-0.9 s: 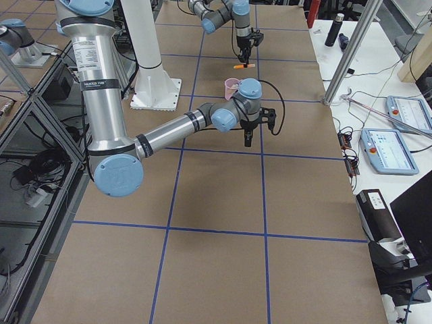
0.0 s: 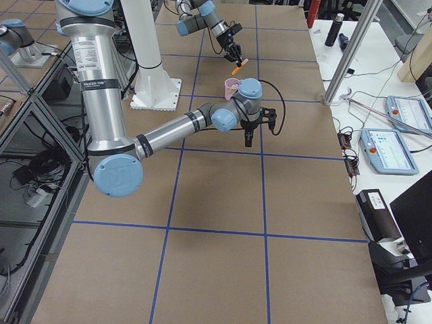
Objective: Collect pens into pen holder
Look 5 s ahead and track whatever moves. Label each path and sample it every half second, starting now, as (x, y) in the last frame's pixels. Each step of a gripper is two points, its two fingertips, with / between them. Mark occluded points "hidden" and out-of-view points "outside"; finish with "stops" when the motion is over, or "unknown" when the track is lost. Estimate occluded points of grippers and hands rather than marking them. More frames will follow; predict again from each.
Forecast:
orange highlighter pen: (240, 67) (235, 71) (233, 75) (233, 78) (233, 87) stops
robot's left gripper: (240, 67)/(239, 68) (234, 72)/(232, 74) (235, 73)/(233, 75) (235, 74)/(233, 76) (237, 71)/(231, 77) (243, 64)/(238, 70) (253, 55)/(250, 61) (264, 35)/(261, 41) (258, 21)/(256, 26) (258, 9)/(257, 14) (256, 2)/(255, 8)
robot's right gripper: (249, 132)/(249, 146) (249, 133)/(249, 146) (249, 134)/(248, 147) (249, 134)/(248, 148) (249, 135)/(248, 148) (250, 135)/(249, 149) (251, 144)/(250, 161) (252, 168)/(253, 187) (254, 199)/(257, 221) (262, 193)/(265, 216) (263, 192)/(267, 214)

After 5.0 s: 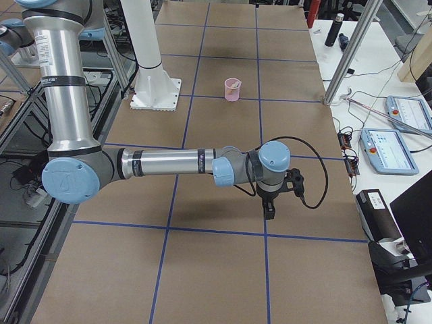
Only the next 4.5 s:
robot's left gripper: (256, 3)/(256, 9) outside/(247, 2) outside/(242, 0) outside/(237, 0) stops
robot's right gripper: (263, 192)/(266, 215) (261, 192)/(266, 213) (254, 194)/(258, 216) (250, 191)/(253, 213) (248, 192)/(252, 214) (242, 187)/(246, 209) (241, 188)/(245, 210) (242, 193)/(246, 214) (238, 196)/(244, 217) (234, 200)/(239, 222)

